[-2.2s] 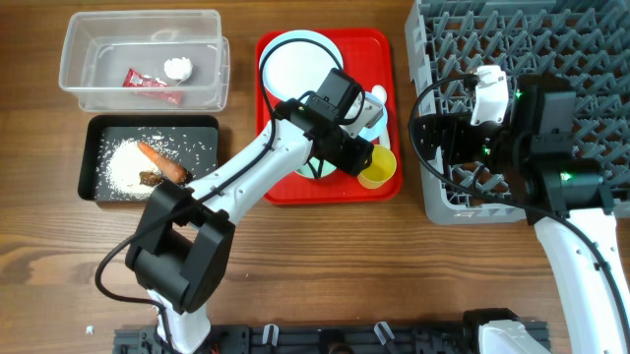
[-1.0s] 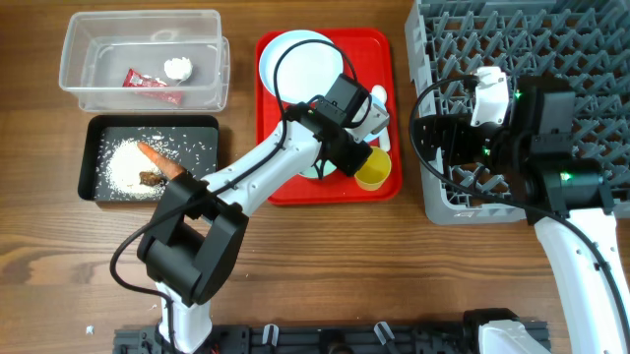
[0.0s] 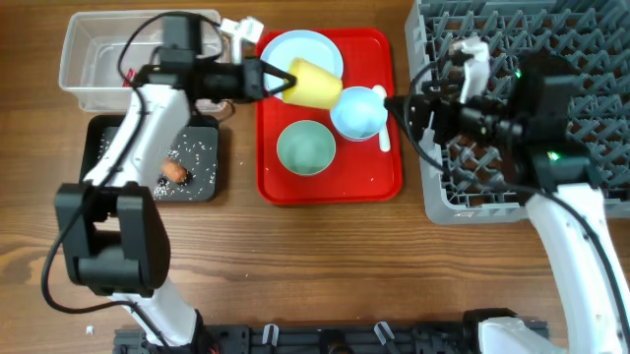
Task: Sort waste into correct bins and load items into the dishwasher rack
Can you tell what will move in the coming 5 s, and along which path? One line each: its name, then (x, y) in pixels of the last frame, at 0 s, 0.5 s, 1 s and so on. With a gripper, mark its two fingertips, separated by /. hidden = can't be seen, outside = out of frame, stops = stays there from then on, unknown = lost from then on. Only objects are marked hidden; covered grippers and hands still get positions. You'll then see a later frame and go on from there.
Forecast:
yellow cup: (312, 85) (310, 84) (310, 84) (312, 84) (314, 82) (317, 76) (343, 76) (392, 109) (441, 143) (472, 169) (473, 180)
robot's left gripper: (295, 81)/(295, 81) (290, 80)/(290, 80) (304, 84)/(303, 84) (303, 83)/(303, 83) (303, 81)/(303, 81) (303, 80)/(303, 80) (304, 78)/(305, 78) (286, 85)/(289, 84) (270, 94)/(273, 93) stops
robot's right gripper: (385, 101)/(418, 86) (347, 100)/(357, 76) (313, 104)/(323, 79) (314, 100)/(323, 79) (312, 101)/(320, 84) (313, 98)/(319, 83) (354, 82)/(366, 75) (405, 106)/(426, 111) (458, 152)/(491, 161) (460, 171)/(493, 179) (461, 180)/(494, 190)

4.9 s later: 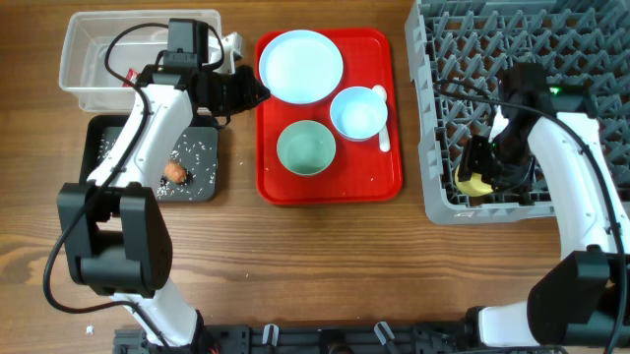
yellow cup: (474, 180) (469, 182) (465, 185) stops
light blue bowl: (358, 113) (358, 113) (358, 113) (358, 113) (358, 113) (357, 115) (362, 106) (397, 52) hidden (500, 22) (492, 31)
robot's left gripper: (266, 95)/(269, 94) (266, 96)/(269, 95) (261, 97)/(270, 94) (241, 100)/(258, 95) (227, 90)/(245, 86) (209, 71)/(258, 67) stops
robot's right gripper: (462, 180)/(494, 189) (454, 166)/(498, 179) (443, 87)/(483, 95) (372, 102)/(400, 106) (375, 113)/(394, 116) (378, 122)/(388, 124) (382, 121)/(382, 121) (414, 64)/(414, 64) outside outside (497, 17)/(497, 17)

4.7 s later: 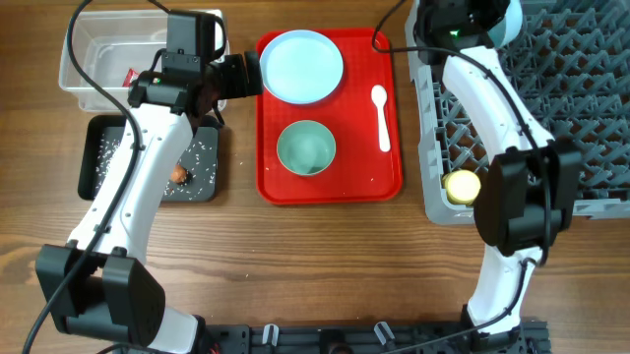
light blue bowl: (500, 22) (487, 37) (475, 39) (454, 62) (448, 67) hidden (446, 68) stops
green bowl: (306, 148) (306, 148) (306, 148) (306, 148) (306, 148) (306, 148) (306, 147) (307, 146) (308, 145) (322, 135) (387, 96)
robot's right gripper: (506, 1)/(506, 1) (491, 20)/(492, 20) (474, 24)/(474, 23) (431, 38)/(461, 2) (419, 38)/(460, 8) (324, 113)/(363, 102) (329, 150)/(353, 157) (320, 156)/(337, 163) (329, 159)/(329, 159) (338, 154)/(338, 154) (423, 111)/(423, 111)

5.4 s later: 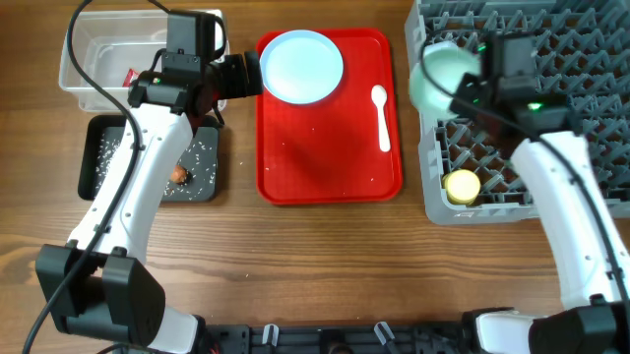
green bowl: (445, 84) (521, 47) (523, 70) (525, 92) (511, 90) (503, 100) (496, 102) (489, 104) (486, 105) (482, 106) (474, 115)
robot's right gripper: (484, 90)/(484, 90) (573, 63)/(573, 63) (551, 94)/(551, 93) (539, 83)/(539, 83) (518, 76)/(518, 76) (512, 88)/(512, 88) (496, 93)/(496, 93) (475, 99)/(482, 91) (453, 101)/(464, 89) (487, 61)/(542, 59) (505, 65)/(511, 66)

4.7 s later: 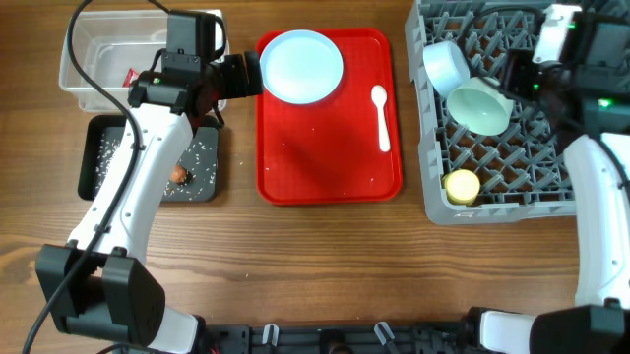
green bowl: (479, 106) (470, 121) (461, 137) stops
light blue plate: (301, 67) (301, 67) (301, 67) (301, 67) (301, 67) (302, 68) (304, 71) (306, 73) (309, 74) (352, 45) hidden
robot's right gripper: (506, 62)/(537, 64) (494, 70)/(497, 70) (488, 83)/(488, 83) (481, 57)/(493, 57) (363, 55)/(406, 59) (316, 67)/(345, 77) (330, 80)/(351, 91) (340, 91)/(343, 92) (345, 93)/(345, 93) (399, 31)/(399, 31) (529, 12)/(529, 12)

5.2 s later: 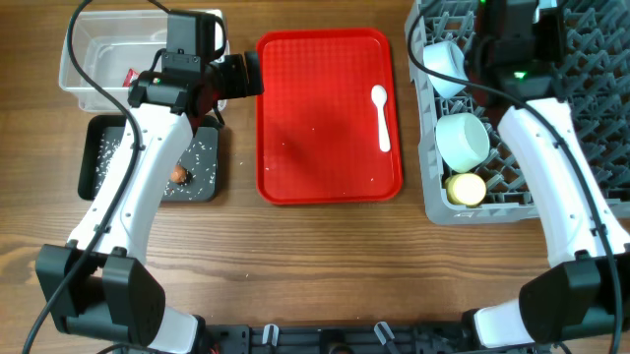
robot's right gripper: (556, 19)/(557, 19) (570, 29)/(570, 29) (537, 31)/(555, 20) (505, 17)/(568, 2) (371, 45)/(410, 42) (359, 93)/(384, 92) (368, 101)/(391, 101) (368, 94)/(389, 94) (365, 98)/(385, 98) (371, 98)/(383, 97) (363, 98)/(387, 97)

